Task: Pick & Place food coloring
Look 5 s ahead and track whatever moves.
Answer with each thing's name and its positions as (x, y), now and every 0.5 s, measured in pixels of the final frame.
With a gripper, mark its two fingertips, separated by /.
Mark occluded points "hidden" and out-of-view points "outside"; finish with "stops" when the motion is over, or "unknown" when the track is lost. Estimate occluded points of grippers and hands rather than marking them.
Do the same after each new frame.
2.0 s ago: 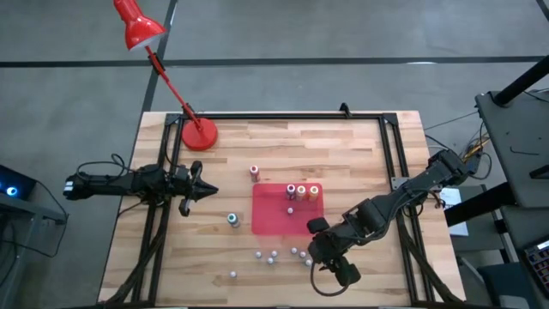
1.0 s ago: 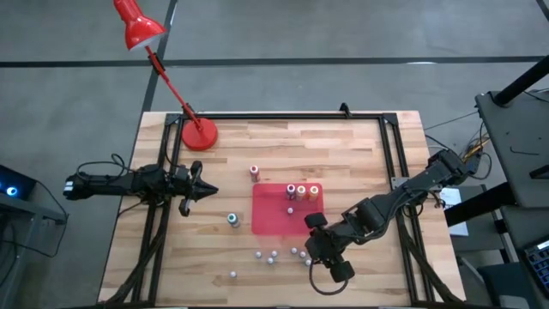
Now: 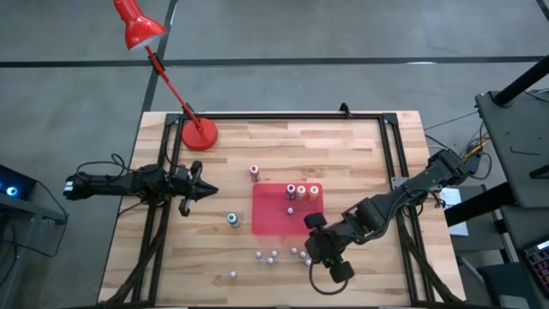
robot's right gripper: (314, 263)/(309, 253) (314, 263)/(308, 253) (326, 258)/(324, 247) (333, 252)/(335, 242) (339, 253)/(346, 240) (334, 257)/(341, 243) (334, 258)/(339, 244) (334, 256)/(341, 243) (336, 256)/(344, 245) (333, 262)/(341, 251) (333, 262)/(341, 251)

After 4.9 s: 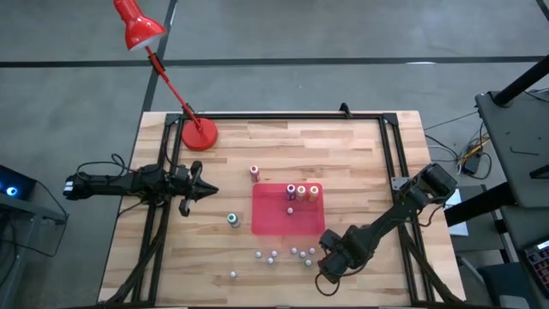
robot's right gripper: (333, 262)/(341, 251) (332, 260)/(341, 249) (334, 258)/(340, 250) (335, 256)/(340, 250) (337, 254)/(339, 251) (338, 253)/(339, 250) (328, 255)/(328, 252) (310, 249)/(310, 245) (298, 236)/(297, 233) (293, 227)/(292, 223) (291, 217)/(290, 214)

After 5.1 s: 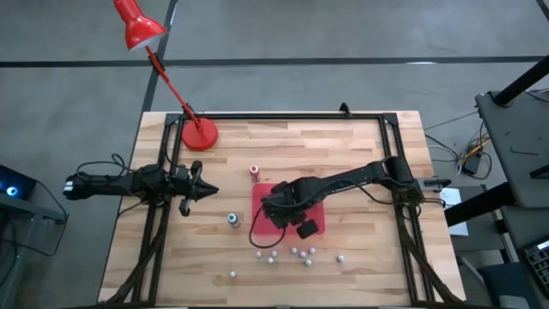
robot's right gripper: (291, 217)/(289, 214) (287, 221)/(285, 218) (286, 220)/(284, 217) (286, 221)/(285, 218) (287, 223)/(285, 221) (287, 224)/(284, 220) (288, 224)/(283, 218) (289, 224)/(284, 217) (305, 246)/(300, 237) (320, 262)/(317, 252) (339, 261)/(336, 251)

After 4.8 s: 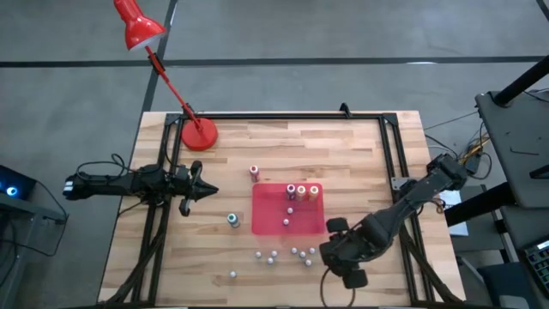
robot's right gripper: (336, 264)/(332, 253) (341, 259)/(339, 249) (345, 264)/(341, 253) (343, 265)/(339, 254) (343, 263)/(339, 253) (342, 265)/(338, 255) (341, 262)/(339, 257) (338, 265)/(337, 262) (323, 253)/(322, 250) (311, 227)/(310, 225) (307, 221)/(306, 219)

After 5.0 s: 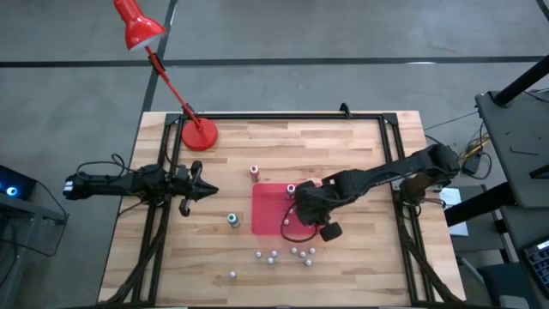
robot's right gripper: (308, 221)/(307, 219) (297, 223)/(295, 221) (299, 222)/(297, 220) (298, 221)/(296, 218) (296, 223)/(295, 220) (295, 225)/(294, 223) (295, 225)/(293, 223) (297, 228)/(295, 228) (294, 230)/(292, 229) stops

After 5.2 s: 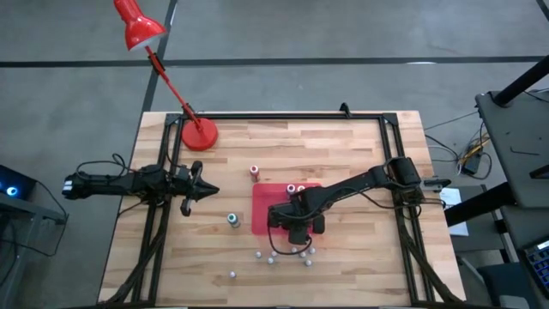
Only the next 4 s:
robot's right gripper: (291, 230)/(288, 229) (292, 229)/(289, 229) (291, 229)/(288, 229) (292, 229)/(287, 228) (292, 229)/(286, 228) (296, 226)/(290, 224) (304, 231)/(299, 226) (315, 249)/(309, 243) (318, 258)/(312, 253)

